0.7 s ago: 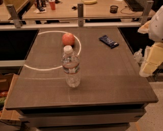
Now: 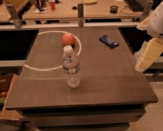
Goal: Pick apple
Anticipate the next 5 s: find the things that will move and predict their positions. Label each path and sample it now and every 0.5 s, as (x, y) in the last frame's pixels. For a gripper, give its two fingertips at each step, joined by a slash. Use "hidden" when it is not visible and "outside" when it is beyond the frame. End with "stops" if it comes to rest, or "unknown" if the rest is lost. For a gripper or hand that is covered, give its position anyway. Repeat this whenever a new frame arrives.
robot gripper: (139, 69)/(138, 27) (125, 61)/(133, 24) (112, 54)/(127, 21) (100, 51)/(118, 21) (89, 46)/(108, 17) (86, 46)/(102, 17) (84, 46)/(100, 19) (81, 46)/(97, 24) (79, 46)/(93, 27) (75, 46)/(88, 27) (70, 46)/(83, 27)

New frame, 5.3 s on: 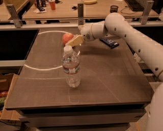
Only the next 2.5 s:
red apple: (69, 39) (69, 39) (68, 39) (69, 38) (69, 33) (70, 29)
robot gripper: (67, 45)/(79, 27) (65, 46)/(77, 29) (63, 47)/(74, 31) (63, 45)/(73, 31) (64, 40)/(74, 27) (65, 35)/(74, 24)

